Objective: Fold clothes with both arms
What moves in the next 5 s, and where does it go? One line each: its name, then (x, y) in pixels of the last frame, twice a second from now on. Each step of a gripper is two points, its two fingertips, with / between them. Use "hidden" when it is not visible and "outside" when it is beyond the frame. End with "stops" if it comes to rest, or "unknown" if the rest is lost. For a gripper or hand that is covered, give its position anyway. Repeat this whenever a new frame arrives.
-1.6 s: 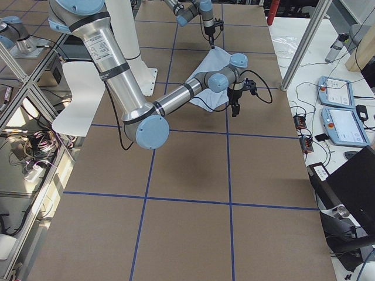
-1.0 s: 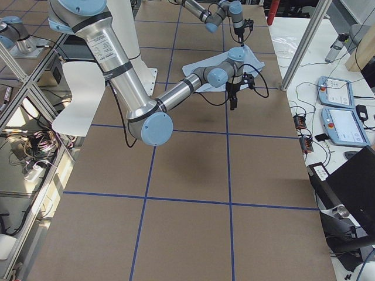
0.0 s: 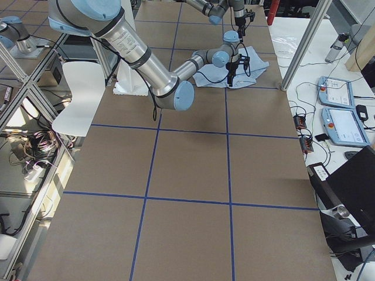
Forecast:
light blue shirt: (231, 70) (231, 70) (231, 70) (231, 70) (231, 70) (227, 76) (222, 83) (217, 88) stops
robot's left gripper: (243, 37)/(241, 43) (241, 37)/(239, 43) (240, 37)/(239, 42) (240, 37)/(238, 42) (240, 37)/(238, 42) (239, 37)/(238, 43) (239, 38)/(237, 44) (238, 39)/(236, 45) (236, 42)/(233, 47) stops
robot's right gripper: (233, 77)/(231, 86) (232, 78)/(228, 86) (232, 80)/(228, 87) (231, 82)/(227, 88) (229, 84)/(229, 85) (223, 86)/(223, 86) (210, 100)/(210, 100) (208, 104)/(206, 107) (209, 93)/(207, 102) (197, 83)/(198, 92) (189, 88)/(193, 94)

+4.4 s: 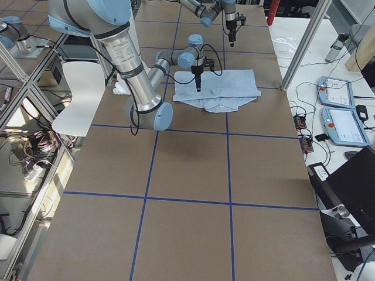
robot's right gripper: (199, 83)/(199, 92) (189, 87)/(193, 93) (190, 90)/(195, 96) (190, 93)/(195, 97) (192, 95)/(194, 96) (193, 99)/(194, 100) (192, 107)/(196, 110) (196, 95)/(202, 101) (199, 89)/(204, 95) (199, 94)/(205, 99) (200, 97)/(207, 101)

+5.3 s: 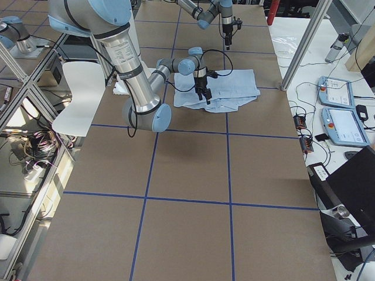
robot's left gripper: (230, 45)/(228, 50) (230, 46)/(228, 51) (230, 46)/(227, 51) (229, 46)/(227, 51) (229, 46)/(227, 51) (229, 46)/(227, 51) (229, 46)/(227, 51) (229, 46)/(227, 51) (229, 46)/(227, 51) (225, 50)/(222, 54) (204, 56)/(203, 59)
robot's right gripper: (201, 100)/(209, 104) (206, 109)/(214, 112) (208, 103)/(216, 107) (215, 88)/(221, 92) (218, 90)/(224, 94) (218, 92)/(225, 96) (219, 94)/(225, 98) (222, 101)/(230, 104) (229, 114)/(239, 117) (228, 112)/(236, 118) (216, 103)/(218, 115)

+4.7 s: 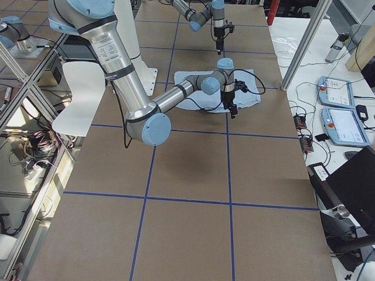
robot's left gripper: (218, 53)/(215, 57) (192, 60)/(192, 63) (178, 66)/(178, 71) (177, 69)/(178, 73) (179, 70)/(181, 75) (180, 73)/(181, 76) (180, 74)/(181, 77) stops
robot's right gripper: (223, 108)/(229, 117) (209, 100)/(208, 113) (200, 98)/(197, 111) (198, 98)/(194, 111) (198, 98)/(194, 110) (198, 98)/(194, 110) (198, 98)/(194, 110) (196, 97)/(191, 109) (187, 97)/(179, 107) (183, 90)/(174, 97) (183, 91)/(174, 98)

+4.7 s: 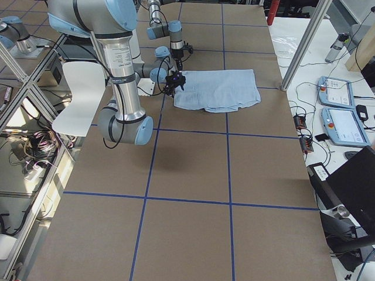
light blue shirt: (216, 90) (216, 90) (216, 90) (216, 90) (216, 90) (216, 90) (215, 89) (215, 89) (207, 88) (198, 87) (202, 88)
robot's left gripper: (180, 76)/(180, 76) (180, 76)/(180, 76) (180, 76)/(180, 76) (180, 75)/(180, 76) (180, 75)/(180, 76) (180, 76)/(180, 76) (180, 75)/(180, 75) (177, 72)/(177, 72) (170, 62)/(170, 62) (176, 53)/(176, 53) (195, 56)/(195, 56)
robot's right gripper: (183, 91)/(174, 97) (184, 92)/(175, 98) (184, 94)/(175, 99) (183, 95)/(176, 101) (184, 94)/(177, 99) (184, 94)/(181, 96) (184, 95)/(184, 95) (182, 89)/(181, 89) (169, 77)/(168, 78) (171, 70)/(171, 71) (189, 71)/(188, 71)

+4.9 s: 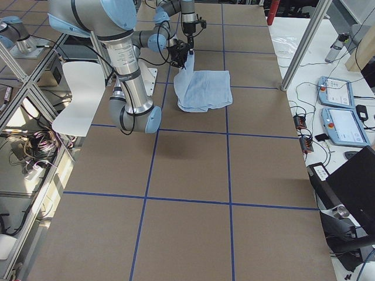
light blue shirt: (201, 88) (204, 88) (206, 89) stops
robot's left gripper: (191, 55)/(191, 55) (204, 60)/(204, 60) (212, 66)/(212, 66) (217, 67)/(217, 67) (219, 59)/(220, 63) (213, 64)/(213, 70) (215, 64)/(215, 70) (220, 58)/(218, 64) (222, 53)/(219, 59) stops
robot's right gripper: (184, 70)/(184, 71) (204, 73)/(203, 74) (215, 84)/(214, 84) (217, 86)/(216, 88) (221, 81)/(216, 89) (221, 81)/(215, 91) (221, 80)/(216, 90) (221, 79)/(218, 89) (219, 80)/(218, 89) (222, 79)/(219, 87) (221, 83)/(220, 86)

